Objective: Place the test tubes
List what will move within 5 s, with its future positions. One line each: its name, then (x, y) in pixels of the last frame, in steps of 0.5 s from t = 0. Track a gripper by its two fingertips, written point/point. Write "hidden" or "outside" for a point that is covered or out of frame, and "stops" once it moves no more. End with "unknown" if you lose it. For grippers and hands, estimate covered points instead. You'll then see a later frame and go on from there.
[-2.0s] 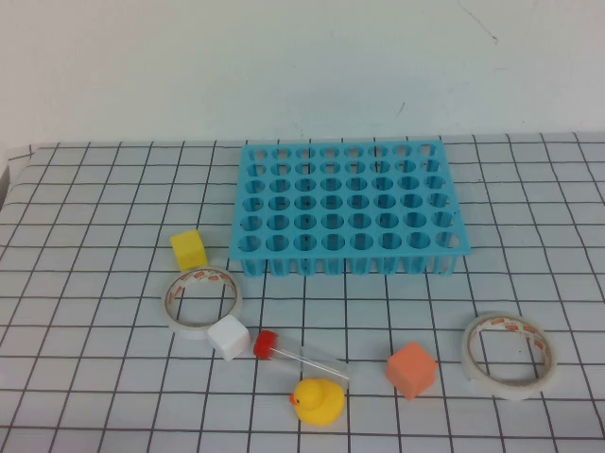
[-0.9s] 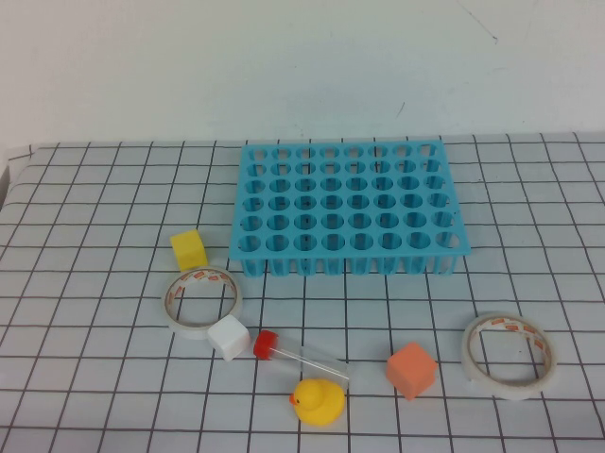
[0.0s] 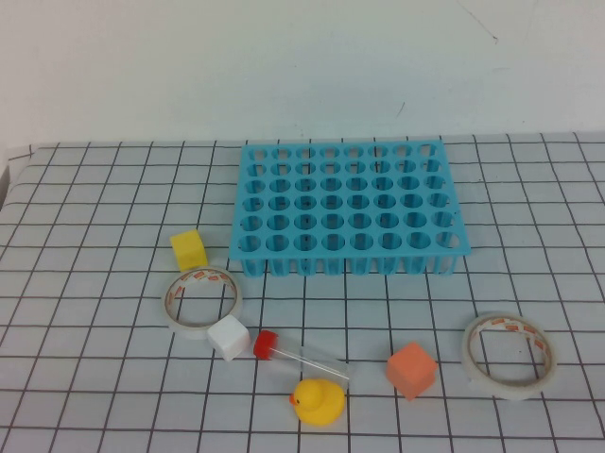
clear test tube with red cap: (302, 358) (302, 358) (302, 358) (302, 358) (302, 358) (302, 358) (302, 358) (302, 358) (302, 353) (311, 306) (351, 112)
right gripper: outside outside outside outside (507, 319)/(505, 306) (436, 338)/(438, 320) (348, 361)/(354, 339) (328, 373)/(335, 349) (330, 378)/(336, 351) (340, 342)/(346, 319) (402, 179)/(396, 151)

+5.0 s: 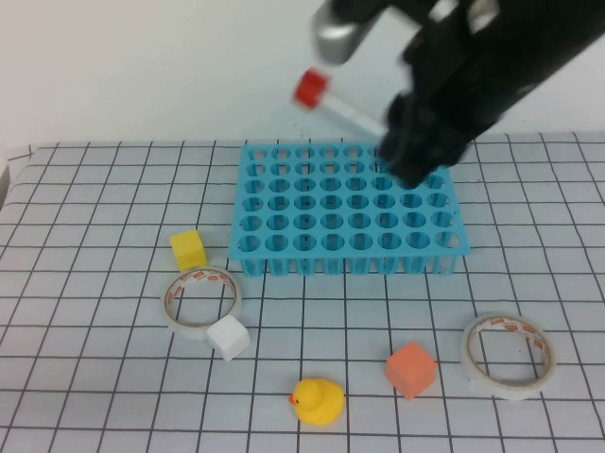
clear test tube with red cap: (351, 112) (457, 206) (384, 234) (312, 262) (240, 290) (184, 341) (134, 350) (118, 355) (112, 343) (96, 322) (93, 289)
left gripper: outside outside outside outside outside (0, 307)/(43, 335) (51, 323)/(134, 352) (90, 311)/(172, 356) (87, 287)/(153, 334) (60, 266)/(119, 300) (50, 230)/(103, 252)
right gripper: (402, 179)/(396, 151) (506, 293)/(490, 255) (417, 306)/(417, 268) (329, 320)/(343, 281) (240, 334)/(270, 294) (185, 383)/(212, 340) (147, 396)/(170, 349) (132, 401)/(153, 351) (138, 403)/(166, 347) (147, 406)/(188, 340) (189, 418)/(239, 358)

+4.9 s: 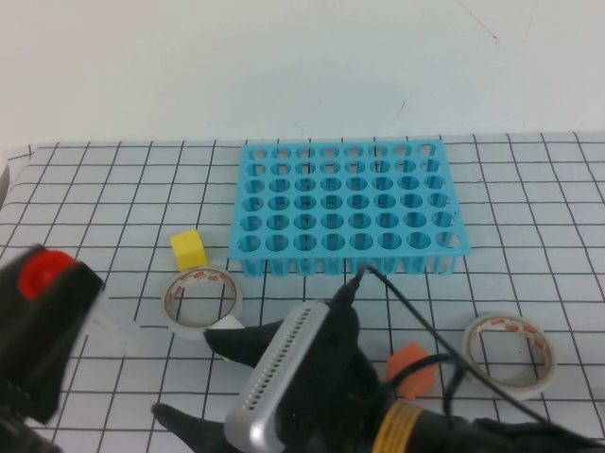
clear test tube with red cap: (83, 306) (134, 220) (201, 169) (204, 167) (205, 167) (206, 164) (207, 156) (230, 161) (251, 162) stops
left gripper: (40, 249)/(93, 274) (92, 154)/(143, 166) (174, 123)/(214, 125) (175, 119)/(216, 123) (175, 116)/(217, 122) (176, 110)/(218, 120) (181, 106)/(219, 114) (209, 123)/(243, 128) (233, 128)/(264, 128) stops
right gripper: (154, 409)/(206, 335) (326, 451)/(369, 448) outside outside outside outside outside outside outside outside outside

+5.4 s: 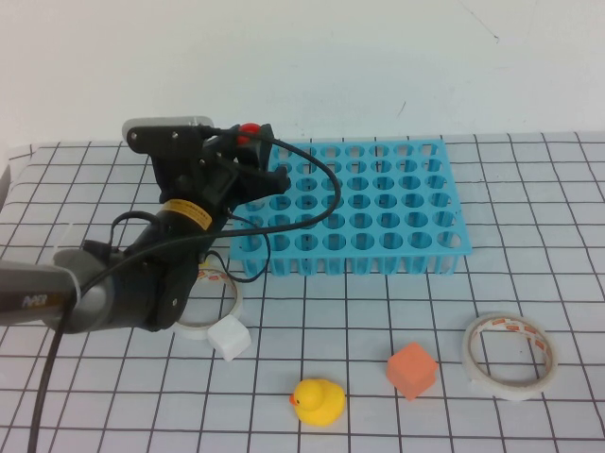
clear test tube with red cap: (254, 163) (255, 167) (255, 169) (252, 168) (252, 168) (254, 170) (260, 185) (260, 199) (253, 196) (246, 193) (246, 193)
left gripper: (236, 129)/(268, 129) (236, 133)/(268, 134) (236, 137)/(268, 137) (233, 136)/(265, 136) (234, 135)/(266, 135) (236, 138)/(268, 138) (244, 154)/(275, 155) (242, 167)/(275, 169) (217, 138)/(258, 144) (204, 97)/(251, 111) outside

